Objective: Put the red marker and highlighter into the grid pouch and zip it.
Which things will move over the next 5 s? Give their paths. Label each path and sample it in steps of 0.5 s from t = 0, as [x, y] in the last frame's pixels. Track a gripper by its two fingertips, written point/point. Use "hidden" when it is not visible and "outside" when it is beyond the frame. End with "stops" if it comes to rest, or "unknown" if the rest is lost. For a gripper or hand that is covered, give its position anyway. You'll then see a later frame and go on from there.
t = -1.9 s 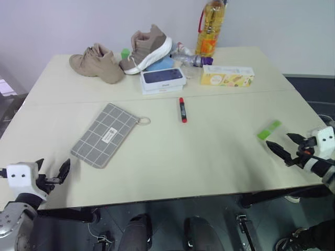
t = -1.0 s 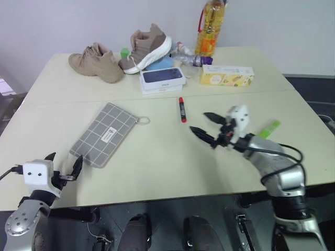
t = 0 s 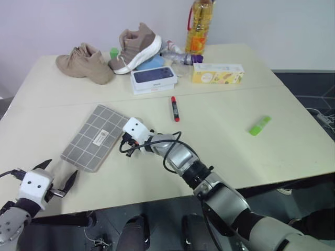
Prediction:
grey grid pouch: [95, 138] [103, 133] [104, 132] [110, 129] [121, 124] [131, 118] [143, 122] [147, 124] [152, 124] [157, 118] [156, 111]
left gripper: [52, 159]/[77, 170] [74, 144]/[91, 163] [84, 151]/[100, 170] [96, 138]/[108, 158] [105, 135]/[113, 146] [113, 131]/[117, 134] [124, 135]/[126, 136] [127, 138]/[129, 139] [130, 134]/[133, 135] [136, 130]/[139, 131] [138, 126]/[141, 128]
right gripper: [122, 136]/[124, 134] [126, 146]/[128, 144] [138, 135]/[139, 134] [137, 137]/[139, 135] [149, 128]/[153, 122] [160, 118]/[168, 109] [169, 112]/[181, 98] [175, 111]/[179, 107] [158, 125]/[159, 123] [141, 135]/[142, 133] [137, 134]/[138, 132]

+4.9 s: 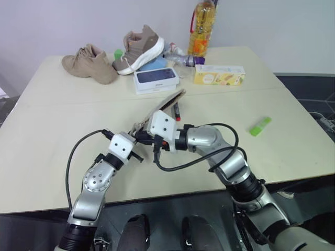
grey grid pouch: [158, 111] [152, 110] [146, 110] [148, 108] [154, 109] [162, 118] [175, 127] [181, 127] [185, 124] [185, 122] [181, 119]
red marker: [176, 109] [180, 106] [183, 102] [189, 100] [189, 105] [190, 117] [186, 126] hidden hidden hidden hidden
green highlighter: [261, 127] [262, 127] [263, 127] [260, 125] [261, 126] [261, 127] hidden [265, 129] [265, 128] [244, 117] [217, 113]
left gripper: [139, 127]/[142, 128] [134, 126]/[137, 128] [128, 125]/[131, 127] [130, 123]/[133, 125] [136, 124]/[139, 125] [141, 130]/[144, 132] [151, 138]/[153, 140] [161, 138]/[163, 140] [167, 134]/[169, 137] [164, 131]/[166, 133] [161, 128]/[163, 130]
right gripper: [133, 136]/[133, 134] [154, 126]/[155, 124] [174, 116]/[176, 114] [195, 109]/[198, 106] [197, 114]/[200, 109] [198, 122]/[200, 116] [197, 134]/[199, 116] [227, 128]/[236, 113] [253, 127]/[264, 121] [239, 122]/[247, 116] [215, 119]/[222, 110]

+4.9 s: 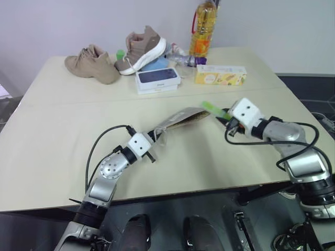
grey grid pouch: [181, 119] [182, 119] [184, 120] [187, 128] [191, 123] [192, 113] [187, 111] [177, 114] [178, 113] [182, 111] [176, 116]
green highlighter: [217, 111] [216, 118] [214, 123] [202, 131] [195, 124] [196, 113] [191, 111] [181, 113] [182, 111] [186, 110] hidden
left gripper: [161, 128]/[163, 130] [161, 128]/[163, 130] [162, 129]/[164, 131] [168, 136]/[170, 139] [170, 131]/[171, 134] [169, 124]/[171, 126] [164, 122]/[166, 124] [154, 124]/[157, 127] [156, 124]/[158, 126] [159, 121]/[162, 123] [153, 124]/[155, 127]
right gripper: [216, 117]/[222, 109] [215, 124]/[220, 115] [214, 130]/[219, 120] [205, 136]/[207, 123] [201, 134]/[208, 113] [187, 127]/[194, 112] [192, 119]/[195, 114] [222, 112]/[225, 108] [170, 136]/[181, 122] [165, 128]/[171, 120] [209, 112]/[211, 110]

